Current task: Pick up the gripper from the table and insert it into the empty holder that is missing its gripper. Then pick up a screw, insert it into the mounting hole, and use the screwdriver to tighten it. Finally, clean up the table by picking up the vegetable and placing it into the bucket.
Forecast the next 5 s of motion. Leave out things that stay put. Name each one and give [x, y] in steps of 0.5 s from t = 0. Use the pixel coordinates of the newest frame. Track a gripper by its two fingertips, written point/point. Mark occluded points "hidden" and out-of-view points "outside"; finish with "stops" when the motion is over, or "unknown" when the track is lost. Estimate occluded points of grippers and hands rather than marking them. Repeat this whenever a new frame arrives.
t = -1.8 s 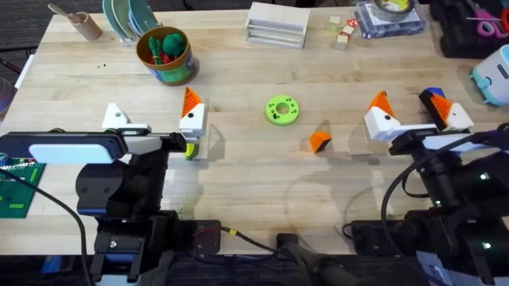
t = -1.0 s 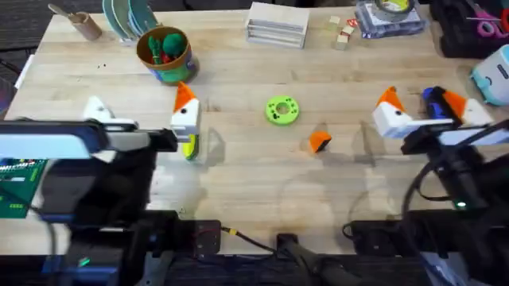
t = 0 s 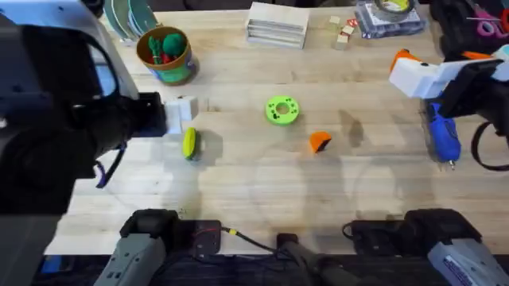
left gripper: [119, 106]/[182, 103] [137, 130]/[188, 127] [147, 127]/[172, 126] [107, 66]/[143, 60] [103, 48]/[137, 39] [95, 32]/[128, 21] [80, 32]/[115, 19] [82, 60]/[130, 34] [85, 87]/[144, 49] [108, 106]/[169, 70] [135, 109]/[195, 86]

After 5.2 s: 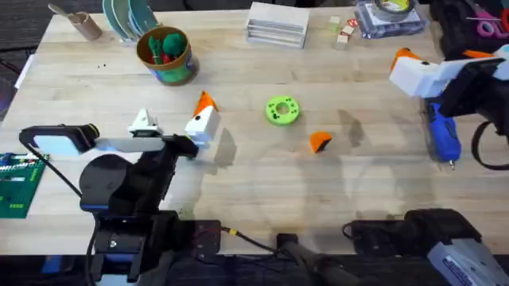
left gripper: [144, 109]/[204, 91] [145, 109]/[204, 91] [148, 108]/[208, 92] [172, 106]/[231, 109] [207, 111]/[263, 150] [212, 112]/[266, 160] [215, 114]/[266, 164] stops
right gripper: [402, 48]/[453, 52] [402, 48]/[453, 52] [402, 48]/[453, 52] [402, 48]/[453, 52] [402, 48]/[453, 52] [402, 48]/[453, 52] [391, 61]/[438, 65] [351, 103]/[390, 101] [313, 139]/[345, 130] [309, 145]/[334, 137] [316, 143]/[328, 139]

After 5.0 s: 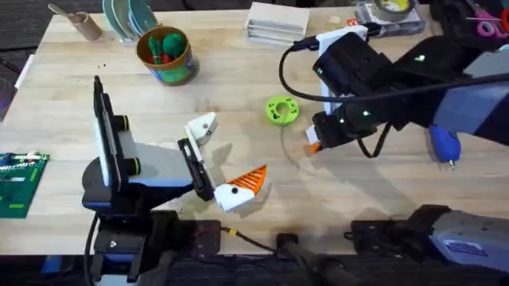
orange gripper finger with black pad: [320, 141] [319, 127] [323, 90] [310, 78] [264, 100] [243, 119] [233, 123] [224, 123] [216, 123] [211, 123] [205, 121]
left gripper: [215, 114]/[266, 164] [215, 114]/[266, 164] [215, 114]/[266, 164] [215, 114]/[266, 164] [215, 114]/[266, 164] [215, 114]/[266, 164] [211, 112]/[264, 160] [207, 110]/[261, 155] [204, 108]/[259, 151] [204, 109]/[260, 153] [201, 107]/[258, 149]
right gripper: [316, 143]/[328, 139] [318, 126]/[328, 123] [323, 86]/[330, 88] [310, 72]/[315, 80] [268, 93]/[272, 104] [248, 110]/[253, 122] [237, 114]/[242, 125] [226, 114]/[232, 126] [216, 113]/[222, 126] [207, 113]/[213, 126] [200, 111]/[206, 123]

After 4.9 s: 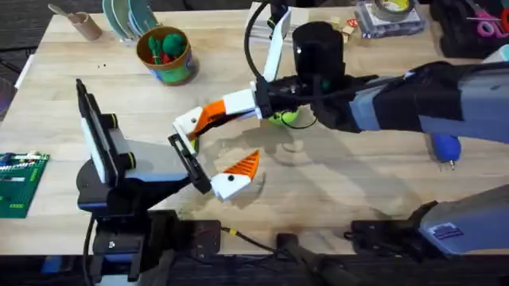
orange gripper finger with black pad: [205, 122] [204, 121] [217, 129] [219, 129] stops
left gripper: [201, 107]/[258, 149] [200, 106]/[257, 147] [216, 114]/[267, 168] [229, 119]/[267, 169] [242, 124]/[267, 170] [247, 126]/[267, 171] stops
right gripper: [200, 110]/[206, 123] [198, 111]/[204, 124] [204, 127]/[212, 137] [230, 110]/[240, 115] [256, 93]/[268, 93] [267, 110]/[284, 100] [262, 127]/[281, 113] [266, 125]/[283, 111] [270, 123]/[284, 110] stops

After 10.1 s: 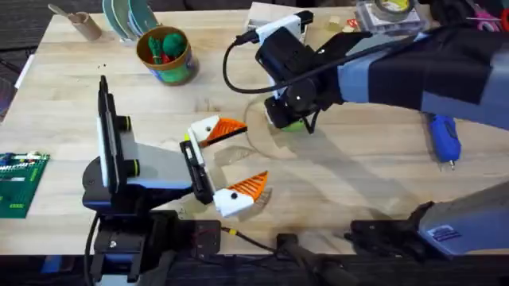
orange gripper finger with black pad: [222, 130] [222, 130] [222, 130] [222, 130] [222, 130] [222, 130] hidden [223, 131] [222, 130] [230, 145] [232, 149]
small black screw: hidden hidden hidden [235, 78] [208, 129] hidden hidden hidden hidden [215, 144] [216, 149]
left gripper: [247, 126]/[267, 171] [247, 126]/[267, 171] [247, 126]/[267, 171] [247, 126]/[267, 171] [247, 126]/[267, 171] [247, 127]/[267, 172] [247, 127]/[267, 172] [247, 129]/[267, 172] [247, 127]/[267, 171] [254, 142]/[259, 156] [255, 145]/[257, 147]
right gripper: [279, 122]/[284, 120] [279, 122]/[284, 119] [264, 102]/[269, 101] [231, 74]/[237, 75] [207, 126]/[212, 127] [206, 130]/[212, 131] [205, 128]/[211, 130] [205, 130]/[211, 132] [193, 129]/[212, 141] [248, 49]/[255, 54] [366, 14]/[424, 13]

